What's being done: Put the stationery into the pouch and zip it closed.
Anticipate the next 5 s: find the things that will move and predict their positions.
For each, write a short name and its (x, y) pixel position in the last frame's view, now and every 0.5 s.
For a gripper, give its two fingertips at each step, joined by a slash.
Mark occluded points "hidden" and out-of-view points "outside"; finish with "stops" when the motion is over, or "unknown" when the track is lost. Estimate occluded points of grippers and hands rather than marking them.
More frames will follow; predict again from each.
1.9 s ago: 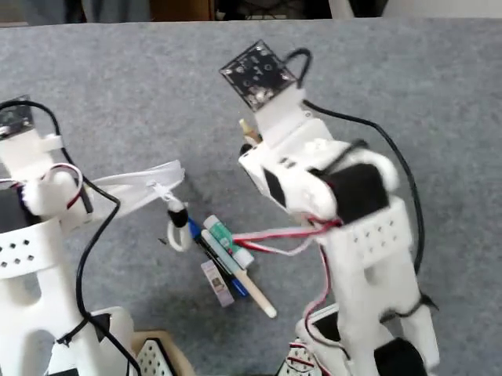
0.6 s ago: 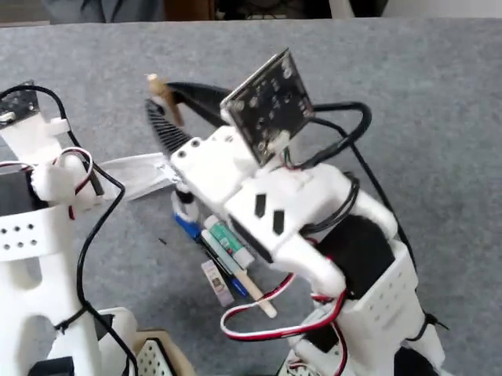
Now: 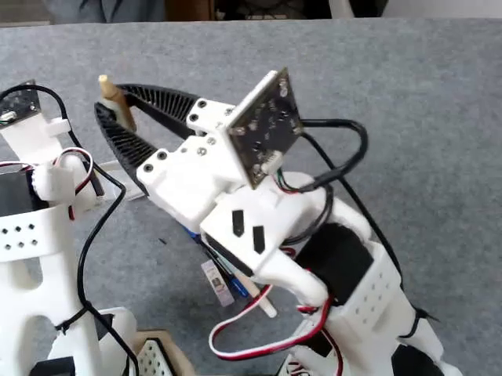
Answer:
translucent white zipper pouch: (141, 177) (141, 177) (143, 184) (147, 178) (147, 178) (147, 178) (147, 178) (147, 178) (147, 178) (131, 177) (117, 175)
tan pen: (119, 107) (141, 117) (152, 128) (155, 158) (149, 171) hidden hidden hidden hidden hidden hidden
left gripper: (91, 199)/(96, 192) (92, 199)/(96, 192) (93, 199)/(97, 192) (93, 199)/(97, 192) (93, 199)/(97, 192) (93, 199)/(97, 192) (93, 199)/(97, 192) (93, 199)/(97, 192) (93, 199)/(97, 192) (74, 201)/(78, 193) (61, 202)/(66, 194)
right gripper: (98, 106)/(118, 88) (124, 81)/(145, 71) (141, 89)/(164, 81) (147, 142)/(171, 128) (148, 155)/(173, 129) (177, 163)/(205, 138) (226, 169)/(257, 153) (257, 192)/(288, 180) (255, 225)/(280, 212) (238, 236)/(258, 221) (221, 242)/(240, 225)

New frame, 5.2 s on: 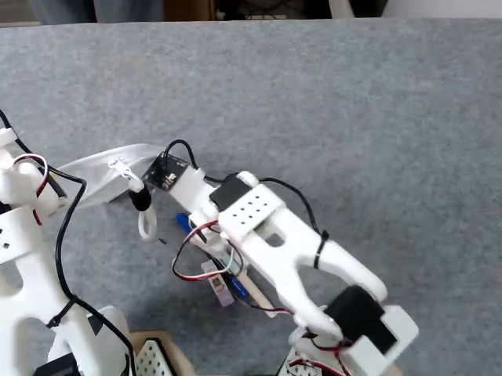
translucent white zipper pouch: (111, 174) (112, 174) (112, 175) (111, 174) (110, 173) (111, 174) (112, 174) (112, 174) (116, 174) (142, 183) (160, 188)
tan pen: hidden hidden hidden hidden hidden hidden hidden hidden hidden (136, 188) (152, 190)
green and white glue stick: (229, 242) (231, 243) (234, 244) (234, 246) (235, 246) (235, 246) (235, 245) hidden hidden (240, 139) (218, 130)
left gripper: (57, 202)/(62, 194) (57, 202)/(62, 194) (57, 202)/(62, 194) (57, 202)/(62, 194) (57, 202)/(62, 194) (57, 202)/(62, 194) (57, 202)/(62, 194) (57, 202)/(62, 194) (63, 202)/(68, 194) (92, 203)/(97, 196) (109, 203)/(113, 196)
right gripper: (215, 244)/(234, 227) (217, 243)/(235, 228) (220, 242)/(237, 228) (220, 242)/(237, 228) (220, 242)/(236, 228) (221, 241)/(235, 230) (222, 231)/(236, 221) (225, 207)/(239, 197) (226, 178)/(242, 167) (222, 138)/(245, 123) (200, 129)/(223, 109)

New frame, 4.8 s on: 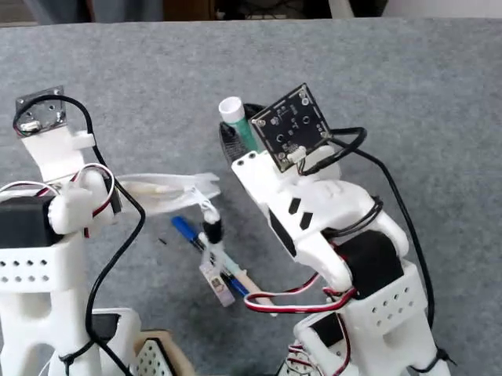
translucent white zipper pouch: (163, 194) (155, 178) (155, 177) (155, 178) (155, 177) (155, 176) (154, 176) (151, 176) (142, 178) (127, 184) (106, 181)
green and white glue stick: (242, 129) (184, 130) (150, 122) (160, 133) (165, 141) (164, 141) hidden (127, 187) (121, 188) (108, 193) hidden
left gripper: (111, 208)/(115, 201) (106, 195)/(111, 188) (104, 193)/(109, 186) (104, 193)/(109, 186) (104, 193)/(109, 186) (104, 193)/(108, 186) (103, 193)/(107, 186) (98, 193)/(103, 186) (86, 194)/(91, 187) (71, 196)/(75, 189) (52, 199)/(56, 192)
right gripper: (223, 125)/(246, 107) (167, 134)/(189, 110) (134, 126)/(158, 103) (148, 131)/(174, 115) (156, 135)/(182, 124) (156, 144)/(187, 122) (188, 146)/(230, 112) (246, 166)/(287, 143) (242, 230)/(273, 210) (222, 252)/(245, 231) (215, 256)/(233, 238)

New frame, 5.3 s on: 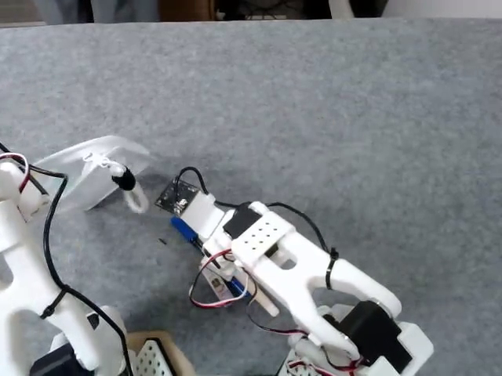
translucent white zipper pouch: (93, 174) (93, 174) (94, 174) (107, 172) (128, 168) (133, 166) (129, 166) (129, 166) (152, 174) (175, 182) (167, 201)
green and white glue stick: hidden hidden hidden hidden (127, 168) (121, 174) (118, 179) (118, 179) (138, 183) (158, 186) (151, 196)
pale blue and peach pen: (238, 274) (239, 274) (246, 257) (265, 219) (276, 200) (270, 190) (266, 184) (267, 184) (280, 154) (293, 124) (296, 125)
left gripper: (40, 201)/(45, 194) (40, 201)/(45, 194) (41, 201)/(46, 194) (57, 196)/(62, 189) (78, 189)/(83, 182) (84, 189)/(89, 182) (83, 190)/(87, 183) (82, 190)/(86, 183) (97, 195)/(102, 187) (112, 200)/(117, 192) (109, 211)/(115, 204)
right gripper: (216, 258)/(231, 243) (216, 257)/(229, 246) (224, 238)/(235, 230) (238, 197)/(251, 186) (249, 181)/(262, 169) (247, 172)/(259, 163) (245, 162)/(257, 155) (247, 158)/(261, 153) (262, 130)/(276, 125) (276, 103)/(290, 97) (264, 94)/(285, 85)

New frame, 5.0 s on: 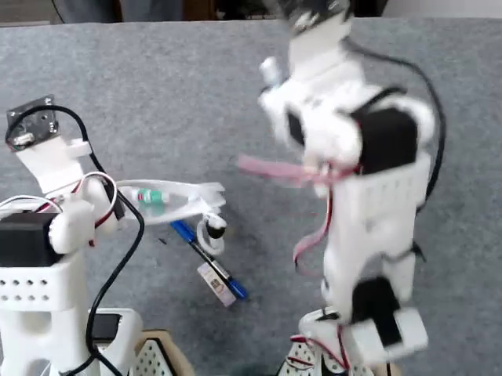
translucent white zipper pouch: (167, 201) (145, 181) (141, 179) (143, 178) (144, 178) (146, 178) (146, 178) (148, 178) (152, 179) (126, 175) (105, 172)
green and white glue stick: (151, 196) (138, 189) (136, 188) (136, 188) (136, 188) (136, 188) (136, 188) (139, 188) (151, 188) hidden hidden
pale blue and peach pen: (296, 125) (211, 129) (178, 115) (166, 120) (155, 131) (144, 141) (147, 151) (145, 178) (155, 184) hidden hidden
left gripper: (109, 211)/(115, 204) (97, 202)/(102, 195) (94, 201)/(99, 193) (94, 201)/(99, 193) (94, 201)/(99, 193) (94, 201)/(99, 193) (94, 201)/(99, 193) (97, 201)/(102, 194) (102, 202)/(107, 195) (75, 203)/(80, 196) (53, 204)/(58, 197)
right gripper: (264, 94)/(285, 85) (181, 115)/(202, 98) (158, 99)/(182, 84) (149, 105)/(174, 91) (140, 116)/(165, 103) (132, 128)/(155, 116) (137, 128)/(161, 101) (167, 132)/(198, 102) (244, 160)/(276, 147) (231, 205)/(258, 190) (216, 243)/(240, 224)

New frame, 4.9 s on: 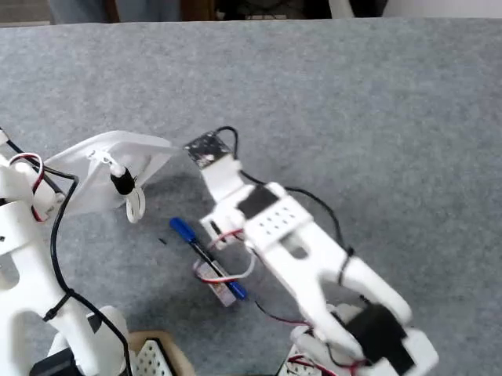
translucent white zipper pouch: (105, 172) (105, 172) (105, 172) (103, 171) (103, 171) (103, 171) (118, 172) (134, 171) (134, 171) (136, 173) (140, 177)
blue and black marker: (208, 258) (208, 258) (208, 258) (206, 258) (212, 251) (224, 200) (221, 121) (178, 106) (143, 131) (144, 130) (153, 121)
left gripper: (53, 204)/(58, 197) (53, 204)/(57, 197) (52, 204)/(56, 197) (50, 203)/(55, 196) (50, 203)/(55, 196) (50, 203)/(55, 196) (70, 200)/(74, 193) (93, 199)/(97, 192) (96, 199)/(101, 192) (99, 202)/(104, 195) (104, 206)/(109, 199)
right gripper: (220, 242)/(244, 224) (202, 244)/(224, 226) (184, 247)/(204, 228) (182, 244)/(198, 232) (191, 237)/(201, 227) (200, 175)/(213, 165) (200, 93)/(223, 84) (162, 83)/(194, 69) (116, 123)/(136, 103) (122, 120)/(144, 103) (139, 104)/(168, 91)

